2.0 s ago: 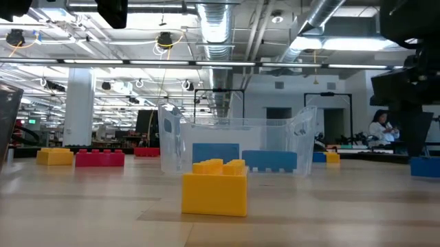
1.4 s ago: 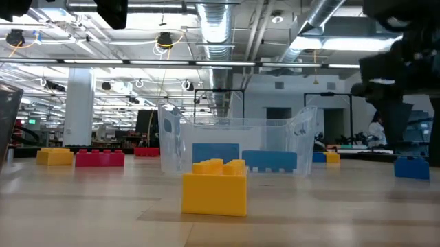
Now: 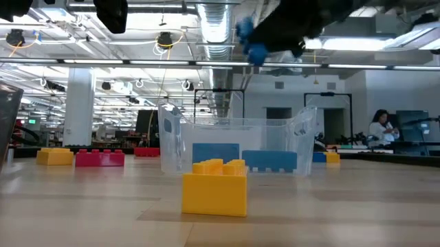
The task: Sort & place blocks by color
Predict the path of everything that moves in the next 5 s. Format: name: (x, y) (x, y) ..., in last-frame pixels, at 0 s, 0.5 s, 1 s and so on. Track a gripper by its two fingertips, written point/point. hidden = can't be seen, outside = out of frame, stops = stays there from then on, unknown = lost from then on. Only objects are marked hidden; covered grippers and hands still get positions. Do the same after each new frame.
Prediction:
blue block: (252, 42) (246, 84) (253, 122) (208, 161) stops
blue block: (269, 161) (269, 161) (272, 161) (280, 161) stops
yellow block: (331, 157) (331, 157) (331, 157) (331, 157) (331, 157) (331, 157) (336, 158) (362, 160) (362, 159) (360, 155) (336, 125)
robot's left gripper: outside outside outside outside outside (158, 2)/outside stops
robot's right gripper: (251, 42)/(251, 48) (246, 79)/(247, 84) (256, 79)/(257, 92) (258, 64)/(265, 74) (302, 108)/(316, 109) (321, 143)/(336, 142) (335, 156)/(351, 154) (335, 132)/(351, 133) (352, 157)/(364, 153) (361, 170)/(369, 166) (332, 135)/(336, 137)

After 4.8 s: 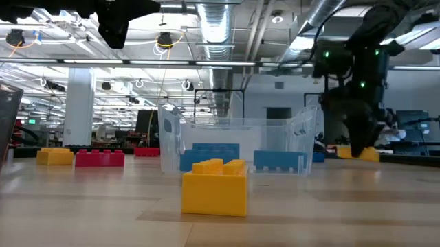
yellow block: (358, 153) (290, 66) (251, 36) (229, 32) (222, 33) (224, 34) (196, 32) hidden hidden hidden hidden
robot's left gripper: (159, 4)/outside (158, 2)/outside (184, 18)/outside (217, 48)/(220, 13) (227, 41)/(231, 8) (229, 29)/(229, 16) (215, 29)/(215, 16) outside outside outside (101, 29)/(95, 12)
robot's right gripper: (357, 157)/(361, 156) (283, 67)/(285, 75) (245, 22)/(245, 33) (221, 31)/(222, 42) (218, 25)/(219, 38) (218, 26)/(220, 39) (221, 2)/(222, 40) outside/(234, 12) outside/(231, 16) outside/(231, 15) outside/(231, 21)

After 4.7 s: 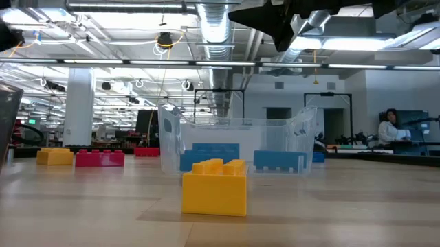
red block: (100, 158) (100, 158) (100, 158) (100, 158) (100, 158) (100, 158) (100, 158) (105, 155) (130, 136) (160, 108) (183, 118)
robot's left gripper: outside (116, 62)/(115, 51) (129, 87)/(127, 80) (135, 96)/(132, 86) (123, 120)/(123, 113) (115, 149)/(116, 147) (113, 162)/(118, 165) (121, 160)/(123, 160) (151, 138)/(153, 136) (178, 96)/(181, 92) (207, 89)/(210, 84)
robot's right gripper: outside/(231, 16) outside/(231, 25) outside/(231, 30) outside/(233, 31) outside/(233, 31) (234, 0)/(235, 36) (234, 0)/(235, 36) (234, 5)/(236, 40) (235, 13)/(237, 46) (233, 18)/(236, 48) (230, 24)/(235, 53)

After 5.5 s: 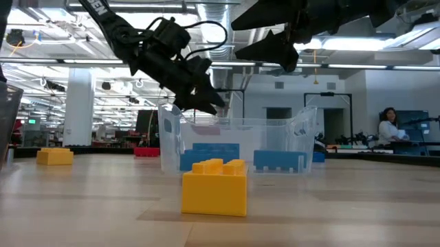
blue block: (315, 157) (315, 157) (315, 157) (315, 157) (313, 153) (307, 141) (301, 130) (290, 136) (277, 147) (265, 158) (263, 160)
robot's left gripper: (216, 112)/(223, 105) (211, 62)/(216, 54) (170, 11)/(170, 3) (150, 22)/(148, 12) (152, 34)/(150, 24) (153, 29)/(151, 19) (153, 27)/(150, 15) (153, 26)/(150, 14) (153, 25)/(150, 14) (156, 25)/(154, 15) (113, 74)/(109, 70)
robot's right gripper: (233, 28)/(237, 56) (235, 36)/(240, 62) (259, 98)/(271, 106) (286, 130)/(302, 130) (300, 154)/(317, 150) (302, 164)/(317, 161) (305, 142)/(310, 141) (269, 71)/(271, 76) (260, 101)/(266, 109) (263, 51)/(268, 73) (267, 28)/(272, 50)

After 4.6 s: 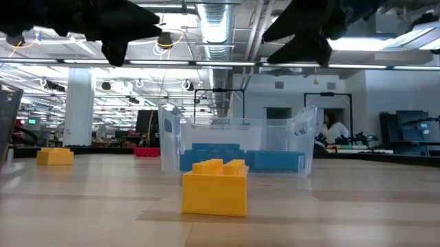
yellow block: (55, 156) (55, 156) (55, 156) (55, 156) (55, 149) (54, 137) hidden hidden hidden hidden hidden
robot's left gripper: (160, 29)/(158, 21) (97, 83)/(91, 78) (67, 114)/(52, 113) (64, 145)/(37, 151) (61, 161)/(32, 166) (56, 104)/(47, 103) outside outside (64, 3)/outside outside outside
robot's right gripper: (264, 40)/(269, 62) (268, 32)/(272, 53) (263, 26)/(269, 48) (263, 27)/(268, 48) (265, 27)/(269, 49) (265, 28)/(270, 50) (266, 25)/(270, 48) (265, 23)/(269, 46) (264, 24)/(269, 47) (277, 29)/(275, 53) outside/(424, 83)

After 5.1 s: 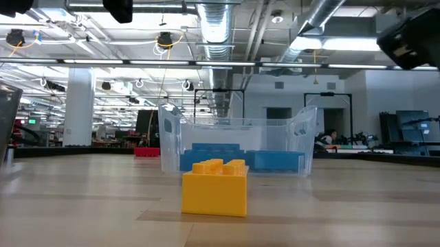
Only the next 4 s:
blue block: hidden hidden (424, 85) (321, 79) (247, 128) (248, 158) stops
robot's left gripper: outside outside outside outside outside (162, 4)/outside (157, 65)/(161, 58) (151, 115)/(156, 113) (146, 140)/(149, 143)
robot's right gripper: outside outside outside (286, 61)/(283, 62) (259, 107)/(258, 112) (266, 54)/(261, 67) (271, 49)/(267, 57) (267, 53)/(265, 58) (274, 50)/(270, 55)

